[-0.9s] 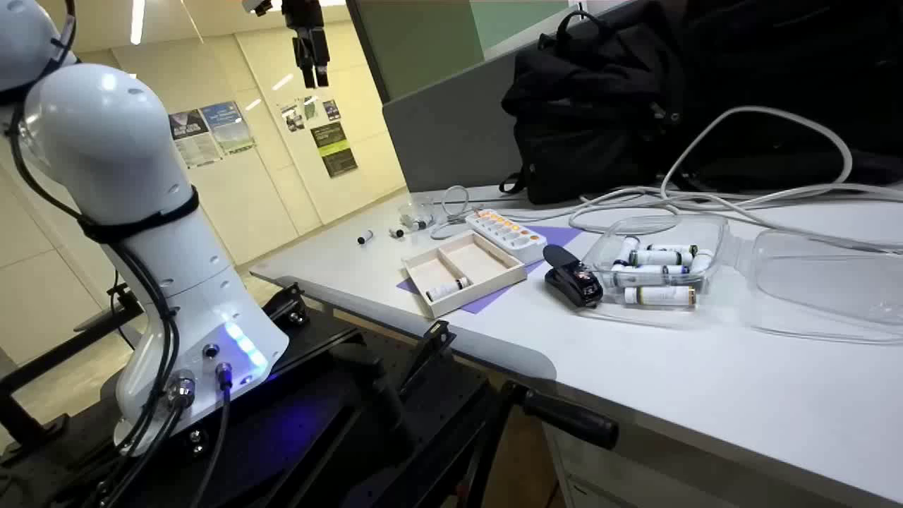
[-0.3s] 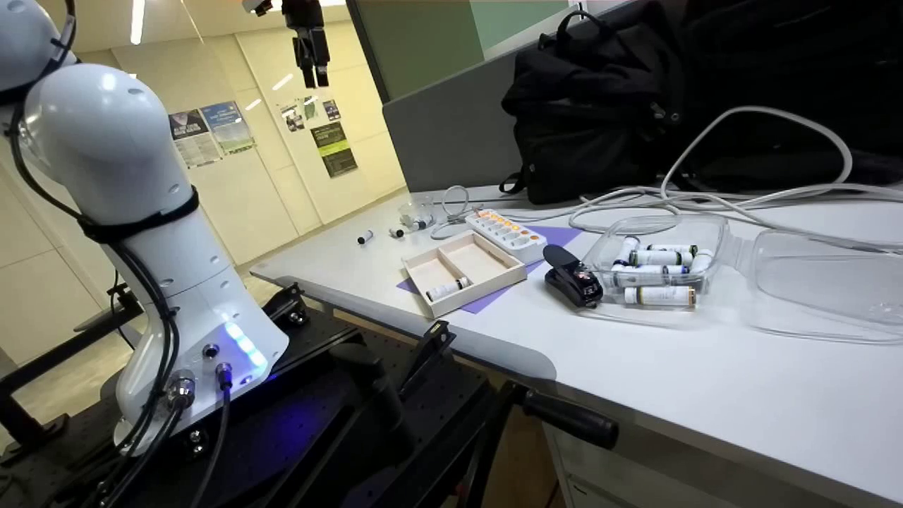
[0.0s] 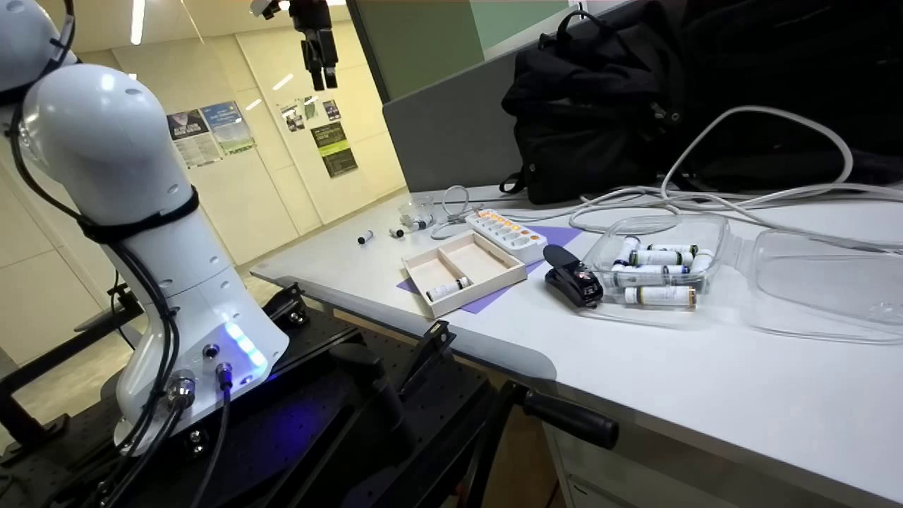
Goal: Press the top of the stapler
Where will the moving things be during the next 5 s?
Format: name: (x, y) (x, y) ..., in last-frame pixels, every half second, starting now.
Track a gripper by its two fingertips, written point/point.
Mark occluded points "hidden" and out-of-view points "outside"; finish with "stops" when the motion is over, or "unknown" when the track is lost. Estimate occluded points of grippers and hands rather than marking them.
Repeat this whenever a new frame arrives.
gripper: (334, 87)/(321, 90) (408, 82)/(393, 92) (427, 71)/(413, 80) (432, 78)/(419, 86) (495, 141)/(489, 139) (517, 196)/(517, 196) (523, 201)/(523, 200) (533, 209)/(533, 209) (539, 233)/(539, 233) (545, 243)/(545, 243) (549, 249)/(548, 249)

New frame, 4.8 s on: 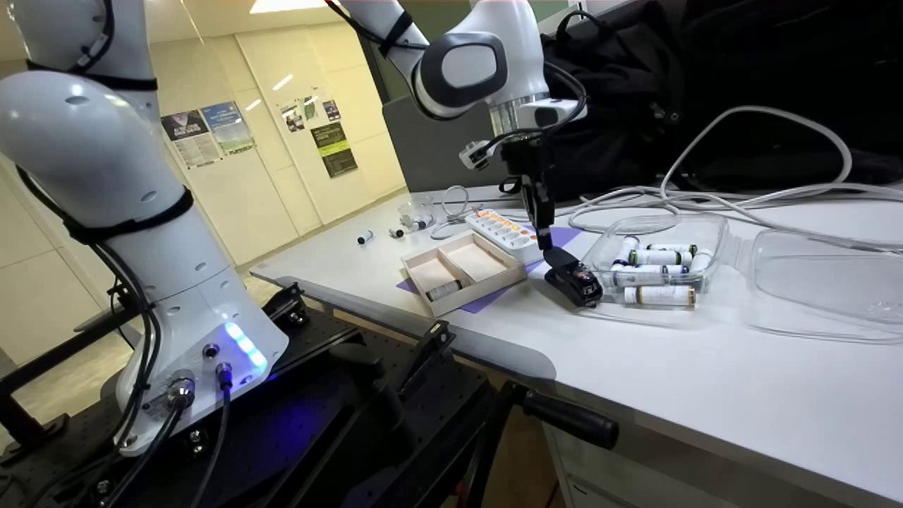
black stapler: (571, 279) (568, 285) (565, 290) (561, 295) stops
gripper: (548, 246)/(548, 246) (550, 254)/(550, 254) (549, 258)/(548, 258) (548, 267)/(548, 267) (548, 268)/(548, 268) (572, 211)/(570, 210) (579, 189)/(573, 185) stops

